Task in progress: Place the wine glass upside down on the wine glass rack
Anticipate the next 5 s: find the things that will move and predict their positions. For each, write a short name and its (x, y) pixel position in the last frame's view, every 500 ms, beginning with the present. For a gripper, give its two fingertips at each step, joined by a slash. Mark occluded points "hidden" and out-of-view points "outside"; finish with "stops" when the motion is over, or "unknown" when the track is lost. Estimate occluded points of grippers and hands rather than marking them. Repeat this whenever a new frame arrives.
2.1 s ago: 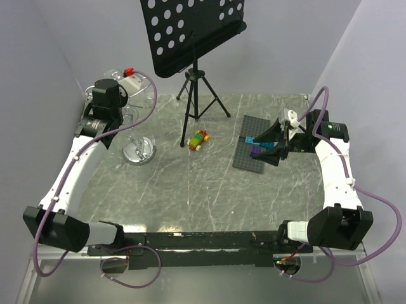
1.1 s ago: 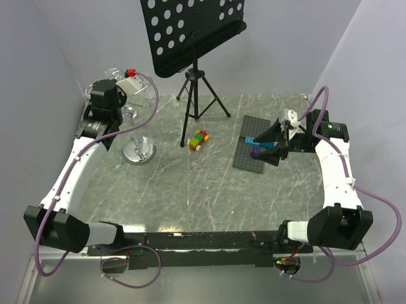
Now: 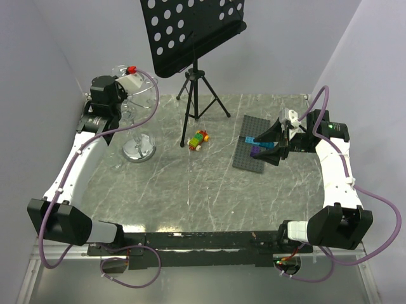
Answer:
clear wine glass: hidden hidden hidden hidden hidden hidden (52, 113) (71, 97) (115, 102) (163, 117) (193, 118)
robot's left gripper: (102, 88)/(102, 88) (99, 90)/(99, 90) (96, 92)/(96, 92) (90, 94)/(90, 94) (77, 97)/(77, 97) (59, 99)/(59, 99) (40, 96)/(40, 96) (53, 77)/(53, 77) (90, 90)/(90, 90) (144, 105)/(144, 105) (191, 109)/(191, 109)
robot's right gripper: (252, 156)/(254, 140) (252, 156)/(254, 140) (252, 156)/(254, 140) (252, 156)/(254, 140) (252, 156)/(254, 140) (252, 156)/(254, 140) (252, 156)/(253, 140) (244, 156)/(243, 139) (236, 160)/(233, 142) (219, 149)/(214, 144) (219, 140)/(214, 140)

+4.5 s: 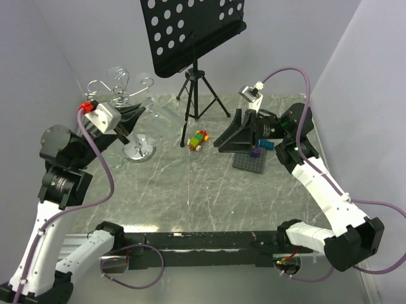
clear wine glass: (162, 117) (192, 118) (216, 119) (217, 118) (222, 118) (225, 126) (230, 120) (235, 97) (236, 94) (230, 114) (224, 118)
robot's left gripper: (144, 105)/(144, 105) (191, 109)/(191, 109) (193, 108)/(193, 108) (193, 109)/(196, 111) (169, 104)/(196, 119) (168, 116)/(173, 122) (190, 133)/(188, 133) (206, 122)/(195, 124) (198, 113)/(181, 116) (202, 112)/(188, 111) (198, 117)/(185, 117)
robot's right gripper: (219, 149)/(214, 144) (219, 140)/(214, 140) (224, 127)/(221, 128) (225, 126)/(225, 126) (232, 122)/(232, 122) (238, 135)/(238, 135) (244, 132)/(244, 132) (252, 113)/(252, 112) (253, 110)/(253, 110) (250, 130)/(250, 130) (245, 131)/(245, 131)

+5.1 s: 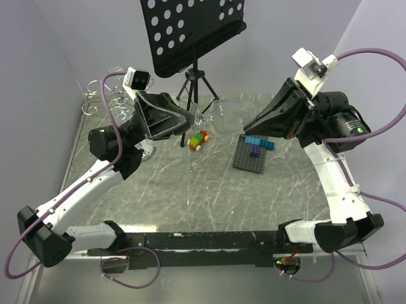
clear wine glass: (223, 118) (220, 116) (216, 115) (213, 115) (206, 116) (189, 116) (160, 107) (133, 100) (113, 99) (95, 98) (76, 98)
robot's left gripper: (198, 117)/(186, 117) (193, 118)/(185, 119) (189, 117)/(181, 118) (185, 118)/(184, 118) (179, 122)/(179, 122) (166, 125)/(166, 125) (150, 111)/(150, 111) (129, 101)/(129, 101) (121, 75)/(121, 75) (66, 61)/(66, 61) (59, 91)/(59, 91)
robot's right gripper: (244, 131)/(244, 131) (242, 129)/(241, 129) (238, 127)/(238, 127) (235, 125)/(235, 125) (242, 134)/(226, 113) (245, 135)/(236, 115) (248, 161)/(246, 142) (247, 168)/(247, 150) stops

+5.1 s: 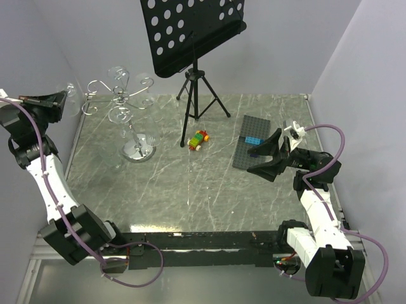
clear wine glass: (72, 98) (79, 98) (93, 103) (97, 104) (97, 105) (98, 105) (100, 104) (101, 104) (104, 104) (106, 103) (107, 102)
robot's left gripper: (63, 92)/(63, 92) (70, 90)/(70, 90) (82, 92)/(82, 92) (89, 92)/(89, 92) (89, 92)/(89, 92) (87, 90)/(87, 90) (93, 89)/(93, 89) (90, 87)/(90, 87) (95, 89)/(95, 89) (98, 86)/(98, 86) (95, 86)/(95, 86)

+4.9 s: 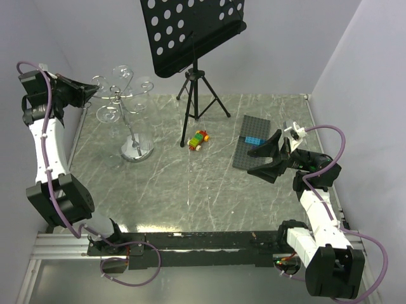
robot's left gripper: (96, 87)/(96, 87) (96, 83)/(96, 83) (95, 81)/(95, 81) (89, 80)/(89, 80) (93, 79)/(93, 79) (92, 80)/(92, 80) (94, 81)/(94, 81) (94, 80)/(94, 80) (98, 80)/(98, 80) stops
robot's right gripper: (248, 171)/(248, 153) (248, 171)/(248, 153) (247, 170)/(248, 153) (247, 170)/(248, 152) (247, 170)/(248, 152) (248, 169)/(248, 152) (248, 169)/(248, 151) (252, 152)/(251, 137) (252, 149)/(250, 140) (251, 146)/(249, 138) (251, 140)/(249, 132)

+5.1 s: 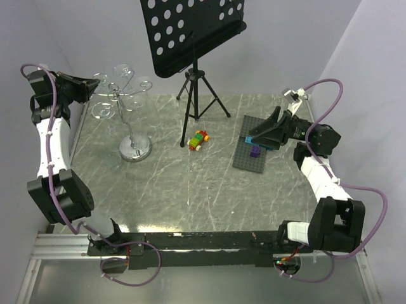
clear wine glass: (108, 98) (108, 97) (108, 98) (107, 99) (107, 98) (106, 97) (104, 96) (102, 95) (99, 95) stops
robot's left gripper: (99, 81)/(99, 81) (101, 80)/(101, 80) (100, 86)/(100, 86) (99, 84)/(99, 84) (97, 80)/(97, 80) (94, 78)/(94, 78) (88, 75)/(88, 75) (85, 75)/(85, 75) stops

